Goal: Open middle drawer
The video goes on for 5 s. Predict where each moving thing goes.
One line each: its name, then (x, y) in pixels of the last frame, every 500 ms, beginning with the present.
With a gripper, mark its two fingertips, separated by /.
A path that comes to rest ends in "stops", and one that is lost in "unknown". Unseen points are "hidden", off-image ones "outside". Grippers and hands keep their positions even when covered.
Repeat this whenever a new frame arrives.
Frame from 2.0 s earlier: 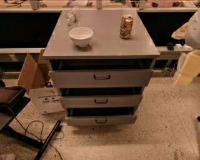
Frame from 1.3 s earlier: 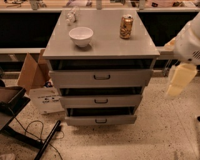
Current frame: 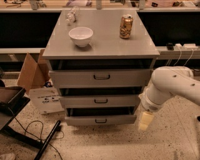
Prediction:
grey drawer with black handle: (101, 98) (101, 98) (101, 98) (101, 98) (101, 98) (101, 98) (101, 98) (101, 99) (101, 101) (101, 103) (101, 103)
robot gripper: (142, 130)/(139, 96) (136, 129)/(135, 97) (133, 128)/(131, 97) (128, 124)/(125, 94) (124, 119)/(121, 92) (121, 115)/(119, 90) (119, 113)/(118, 92) (120, 108)/(119, 95) (121, 104)/(120, 99) (127, 112)/(127, 102) (127, 117)/(127, 102)

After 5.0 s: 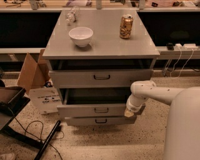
grey drawer with black handle: (101, 103) (101, 103) (101, 103) (101, 103) (101, 103) (102, 104) (102, 107) (102, 109) stops
robot gripper: (127, 117)/(127, 102) (125, 119)/(125, 99) (125, 123)/(125, 96) (121, 126)/(121, 100) (119, 128)/(119, 102) (125, 122)/(124, 106) (128, 117)/(127, 110) (128, 123)/(127, 110) (126, 130)/(126, 106) (128, 140)/(127, 113) (130, 139)/(129, 118)

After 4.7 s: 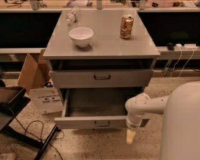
grey drawer with black handle: (102, 109) (102, 110) (102, 111) (102, 113) (102, 114) (102, 115) (102, 117) (102, 118) (102, 120) (102, 122) (102, 122)
robot gripper: (129, 143)/(128, 117) (131, 137)/(129, 119) (133, 133)/(131, 122) (134, 132)/(132, 125) (134, 134)/(132, 126) (134, 136)/(132, 128) (135, 138)/(133, 130) (136, 142)/(134, 133) (138, 146)/(136, 137) (139, 149)/(137, 140) (140, 150)/(137, 141)

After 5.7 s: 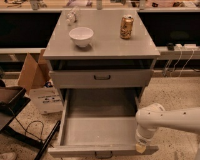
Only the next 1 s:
robot gripper: (140, 152)/(138, 143) (142, 154)/(140, 142) (146, 159)/(144, 138)

